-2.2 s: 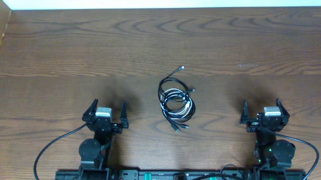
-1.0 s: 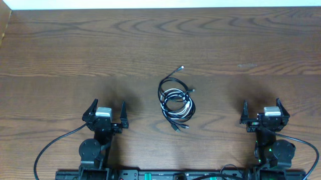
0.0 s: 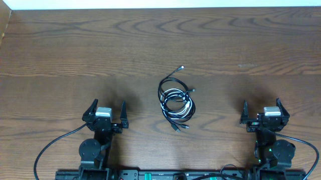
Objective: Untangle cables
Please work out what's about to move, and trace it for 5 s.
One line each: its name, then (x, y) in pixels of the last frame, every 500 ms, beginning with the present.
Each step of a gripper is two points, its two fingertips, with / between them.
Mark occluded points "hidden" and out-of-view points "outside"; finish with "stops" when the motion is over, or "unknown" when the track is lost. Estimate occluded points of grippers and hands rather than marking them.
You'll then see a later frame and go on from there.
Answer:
white cable: (177, 104) (177, 104) (177, 104) (177, 104) (177, 104) (177, 104) (177, 104) (178, 104) (179, 101) (177, 91) (177, 93)
long black cable: (175, 98) (175, 98) (175, 98) (175, 98) (175, 98) (175, 98) (175, 98) (176, 92) (175, 80) (164, 62) (152, 75)
short black cable: (178, 107) (178, 107) (178, 107) (178, 107) (178, 107) (178, 107) (178, 107) (179, 108) (179, 105) (176, 93) (176, 95)
robot's left gripper: (98, 100)/(124, 103) (98, 100)/(124, 103) (100, 101)/(124, 102) (96, 100)/(122, 100) (103, 100)/(128, 99) (128, 82)/(150, 83) (149, 96)/(169, 93) (169, 105)/(170, 104) (171, 55)/(172, 55) (152, 39)/(153, 39) (122, 62)/(123, 62)
robot's right gripper: (245, 101)/(275, 100) (246, 101)/(275, 100) (246, 102)/(275, 101) (246, 101)/(275, 101) (240, 96)/(267, 96) (230, 93)/(254, 90) (230, 93)/(254, 90) (230, 93)/(254, 90) (231, 90)/(254, 88) (227, 88)/(250, 85) (200, 96)/(219, 92)

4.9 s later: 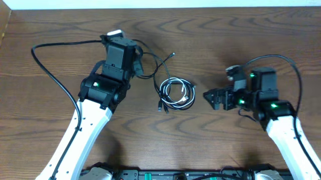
white cable: (177, 93) (177, 93) (178, 93) (185, 90) (207, 79) (217, 81) (214, 84) (213, 85) (213, 85) (220, 82) (229, 82)
long black cable: (153, 74) (149, 80) (149, 80) (150, 79) (150, 73) (143, 74) (146, 75) stops
short black cable: (176, 95) (176, 95) (176, 95) (180, 94) (186, 89) (174, 85) stops
robot's left gripper: (126, 56)/(127, 56) (118, 73)/(119, 73) (118, 73)/(119, 73) (118, 72)/(119, 72) (101, 52)/(102, 52) (114, 64)/(115, 64) (121, 68)/(140, 63) (165, 79)/(180, 86) (176, 85)/(188, 93) (188, 96)/(188, 96) (206, 60)/(207, 60)
robot's right gripper: (204, 94)/(223, 90) (188, 93)/(205, 90) (190, 93)/(198, 93) (211, 88)/(211, 88) (279, 61)/(279, 61) (262, 65)/(262, 65) (253, 73)/(253, 73) (253, 73)/(253, 73) (253, 74)/(253, 74) (254, 74)/(254, 74) (257, 75)/(257, 75)

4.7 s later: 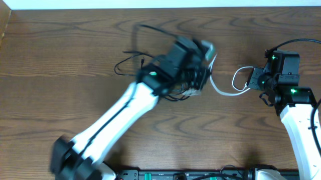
white cable: (226, 80) (231, 83) (232, 86) (222, 91) (215, 93) (213, 93) (213, 93) (213, 93) (211, 93) (212, 93) (219, 91)
robot's left gripper: (210, 73)/(210, 74) (210, 70)/(211, 71) (222, 76)/(239, 83) (159, 64)/(180, 65) (129, 68)/(150, 65) stops
robot's right gripper: (256, 74)/(256, 74) (257, 75)/(257, 75) (257, 76)/(257, 76) (238, 77)/(238, 77) (203, 93)/(206, 93) (201, 86)/(214, 87) (203, 86)/(224, 81) (206, 88)/(226, 83) (213, 94)/(219, 93) (219, 94)/(219, 94) (272, 78)/(272, 78)

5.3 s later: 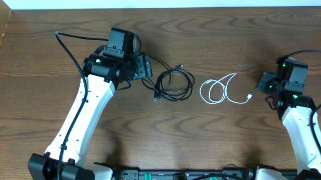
white cable: (223, 91) (223, 91) (223, 91) (223, 91) (223, 91) (245, 91) (286, 91) (301, 96) stops
robot's left gripper: (129, 70)/(150, 67) (129, 70)/(150, 67) (117, 74)/(139, 71) (110, 75)/(132, 72) (110, 75)/(132, 72) (109, 75)/(132, 72) (109, 75)/(132, 72) (109, 75)/(132, 72) (109, 75)/(132, 72) (109, 75)/(132, 73) (104, 88)/(126, 85)
robot's right gripper: (259, 75)/(267, 78) (210, 90)/(223, 89) (195, 95)/(206, 92) (197, 91)/(205, 90) (204, 91)/(204, 91) (222, 87)/(222, 87) (300, 82)/(300, 82) (316, 87)/(318, 89) (299, 95)/(312, 104) (263, 89)/(279, 97) (192, 80)/(208, 72)

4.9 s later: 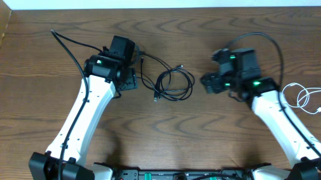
long black cable: (149, 75) (149, 75) (171, 69) (225, 53) (187, 66) (196, 77) (196, 77) (196, 77) (195, 78) (195, 79) (194, 89)
short black cable: (175, 85) (175, 85) (194, 77) (242, 57) (226, 68) (228, 69) (228, 69) (228, 69) (228, 69) (228, 69) (224, 69)
robot's left gripper: (105, 84)/(128, 81) (102, 96)/(123, 91) (102, 96)/(123, 91) (102, 94)/(123, 88) (103, 93)/(124, 88) (128, 81)/(149, 76) (167, 85)/(189, 87) (202, 85)/(217, 104) (203, 83)/(217, 102) (202, 96)/(208, 104) (190, 108)/(190, 108)
robot's right gripper: (200, 79)/(217, 73) (166, 87)/(181, 79) (179, 81)/(179, 81) (227, 58)/(227, 58) (192, 58)/(192, 58) (209, 72)/(228, 70) (239, 71)/(262, 76) (240, 73)/(263, 78) (257, 76)/(278, 87) (255, 77)/(276, 89) (244, 72)/(265, 79)

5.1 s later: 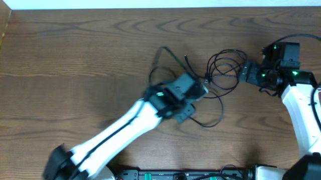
long black cable: (194, 92) (166, 90) (160, 89) (160, 91) (161, 91) (161, 91) (161, 91) (161, 91) (161, 91) (175, 91) (187, 91)
short black cable: (223, 69) (221, 66) (221, 66) (221, 66) (221, 66) (230, 75) (243, 75) (303, 78) (306, 83) (303, 83) (301, 83)
robot's left gripper: (184, 104)/(185, 105) (132, 71)/(133, 72) (126, 69)/(127, 69) (130, 73)/(131, 73) (134, 81)/(135, 81) (135, 81)/(136, 81) (135, 81)/(136, 81) (135, 81)/(136, 81) (136, 81)/(137, 81) (182, 66)/(183, 67) (153, 63)/(174, 70)
robot's right gripper: (237, 72)/(258, 78) (218, 75)/(236, 78) (211, 71)/(228, 78) (221, 68)/(239, 75) (226, 69)/(241, 80) (249, 83)/(249, 83) (271, 72)/(271, 72) outside outside (304, 60)/(319, 71) (258, 55)/(278, 61)

